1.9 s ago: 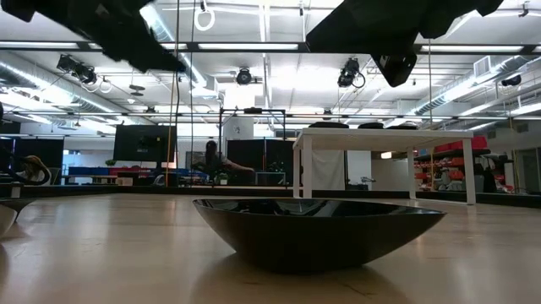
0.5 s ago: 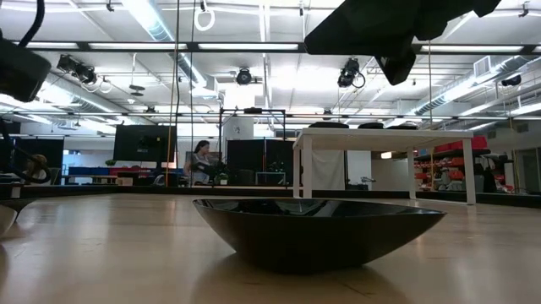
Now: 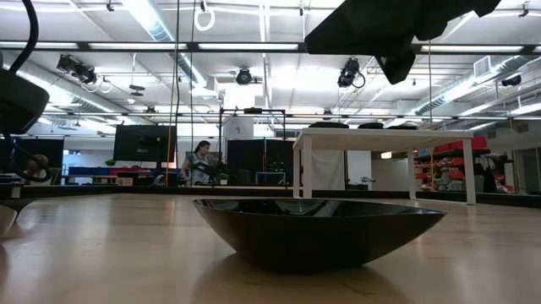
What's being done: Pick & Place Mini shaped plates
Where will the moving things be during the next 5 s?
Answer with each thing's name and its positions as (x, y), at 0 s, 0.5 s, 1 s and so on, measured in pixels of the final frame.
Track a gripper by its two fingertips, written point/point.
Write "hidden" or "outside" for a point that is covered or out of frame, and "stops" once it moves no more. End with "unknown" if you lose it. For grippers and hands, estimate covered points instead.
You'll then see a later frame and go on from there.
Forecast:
black square mini plate: (8, 210) (40, 204) (161, 169) (316, 134) (353, 135) (361, 142) (377, 123) (407, 84) (398, 63) (396, 114) (398, 118)
robot's left gripper: outside outside (139, 163)/(140, 162) (311, 132)/(312, 131) (340, 131)/(341, 129) (340, 131)/(342, 128) (339, 132)/(342, 127) (288, 146)/(297, 133) (323, 123)/(333, 109) (328, 115)/(340, 100) (328, 115)/(340, 100)
robot's right gripper: (310, 47)/(310, 49) (310, 50)/(310, 52) (335, 38)/(335, 38) (373, 89)/(374, 91) (367, 105)/(371, 113) (370, 133)/(372, 135) (376, 142)/(376, 142) (417, 77)/(417, 77) (407, 52)/(407, 52) (401, 105)/(401, 105) (405, 110)/(407, 111)

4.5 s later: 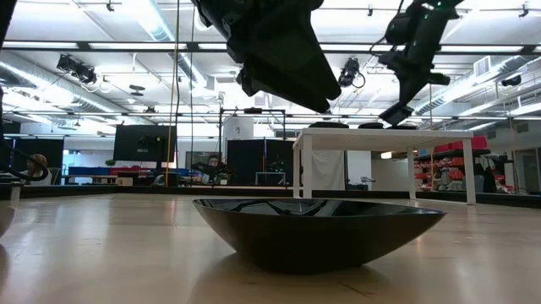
black square mini plate: (396, 114) (398, 118) (400, 123) (402, 127) stops
black teardrop mini plate: (2, 220) (2, 220) (2, 220) (2, 220) (3, 221) (23, 222) (99, 223) (127, 222) (127, 222) (128, 223) (135, 228)
robot's left gripper: (328, 115)/(340, 100) (328, 115)/(340, 100) (328, 115)/(339, 100) (204, 166)/(200, 171) outside outside (164, 210)/(157, 209) (202, 172)/(201, 172) (118, 164)/(108, 152) (164, 214)/(166, 204) (168, 230)/(170, 224)
robot's right gripper: (401, 105)/(401, 105) (405, 110)/(407, 111) (396, 102)/(402, 103) (359, 30)/(360, 32) (347, 14)/(347, 16) (347, 26)/(346, 30) (345, 7)/(344, 11) outside outside outside outside

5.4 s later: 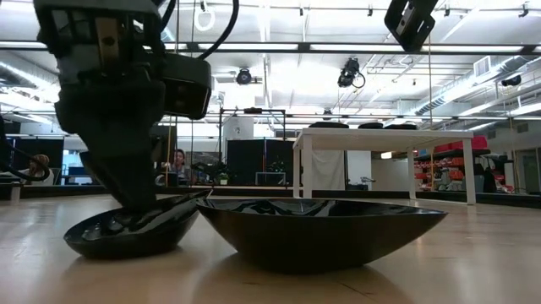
black teardrop mini plate: (134, 229) (132, 231) (132, 231) (132, 231) (132, 231) (154, 210) (209, 157) (252, 125) (262, 115) (272, 112) (283, 109)
robot's left gripper: (151, 233)/(155, 219) (143, 231)/(155, 206) (170, 217)/(178, 202) (177, 213)/(185, 199) (184, 209)/(192, 194) (179, 237)/(185, 227) (221, 172)/(222, 171) (265, 117)/(266, 117) (264, 111)/(265, 110) (270, 104)/(271, 103) (275, 97)/(280, 94)
robot's right gripper: outside outside outside outside outside outside outside (293, 81)/(296, 88) (276, 95)/(286, 102) (277, 98)/(283, 102) (284, 101)/(284, 101)

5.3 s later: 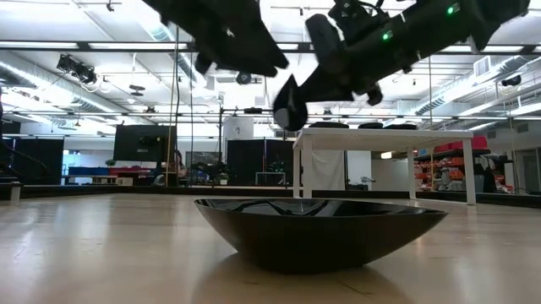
black teardrop mini plate: (290, 107) (361, 63) (367, 103) (370, 120) (372, 125) stops
black oval mini plate: (317, 232) (317, 232) (317, 232) (317, 232) (317, 232) (317, 232) (317, 232) (317, 232) (317, 232) (317, 232) (275, 174)
robot's left gripper: (279, 82)/(290, 73) (260, 71)/(270, 57) (259, 72)/(270, 57) (259, 73)/(269, 58) (259, 73)/(269, 58) (258, 72)/(268, 57) (258, 72)/(268, 57) (215, 113)/(218, 105) (141, 128)/(134, 125) (149, 117)/(144, 115) (149, 117)/(145, 114)
robot's right gripper: (293, 98)/(293, 98) (360, 59)/(360, 59) (366, 100)/(366, 100) (367, 120)/(368, 121) (367, 118)/(373, 119) (362, 118)/(365, 119) (374, 123)/(374, 123) (351, 86)/(351, 86) (296, 95)/(295, 111) (288, 198)/(275, 211) (278, 202)/(278, 202)

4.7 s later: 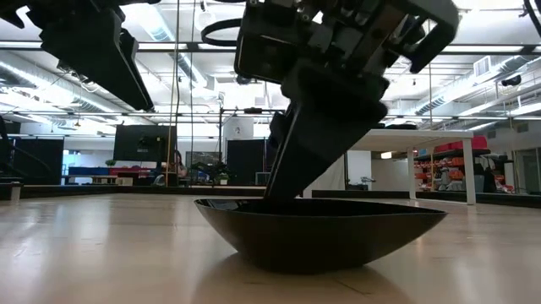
black oval mini plate: (317, 232) (247, 135) (310, 47) (324, 94) (330, 123) stops
robot's left gripper: (149, 117)/(145, 114) (143, 121)/(138, 120) (133, 115)/(131, 117) (134, 112)/(131, 113) (134, 112)/(132, 113) (134, 112)/(132, 113) (138, 110)/(137, 110) (157, 123)/(158, 123) (200, 110)/(202, 104) (242, 92)/(246, 80) (200, 101)/(201, 91)
robot's right gripper: (282, 200)/(274, 208) (265, 136)/(265, 136) (329, 40)/(329, 40) (343, 97)/(343, 97) (349, 112)/(353, 115) (333, 74)/(342, 82) (395, 22)/(395, 24) (435, 16)/(435, 16) (447, 25)/(447, 25) (424, 78)/(424, 78) (422, 79)/(420, 81)

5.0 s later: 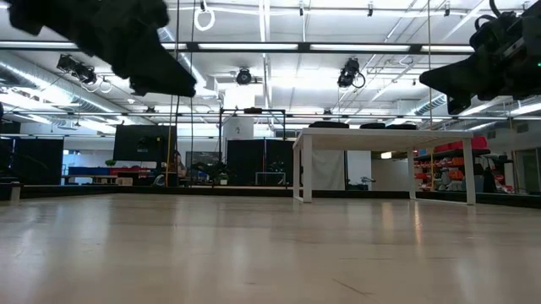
robot's left gripper: (200, 101)/(201, 91) (150, 72)/(143, 59) (142, 101)/(136, 90) (133, 97)/(132, 96) (121, 72)/(121, 72) (125, 74)/(123, 72) stops
robot's right gripper: (422, 79)/(420, 81) (422, 79)/(420, 81) (422, 79)/(420, 81) (422, 79)/(420, 81) (422, 79)/(420, 81) (422, 79)/(420, 81) (422, 79)/(420, 81) (434, 70)/(430, 72) stops

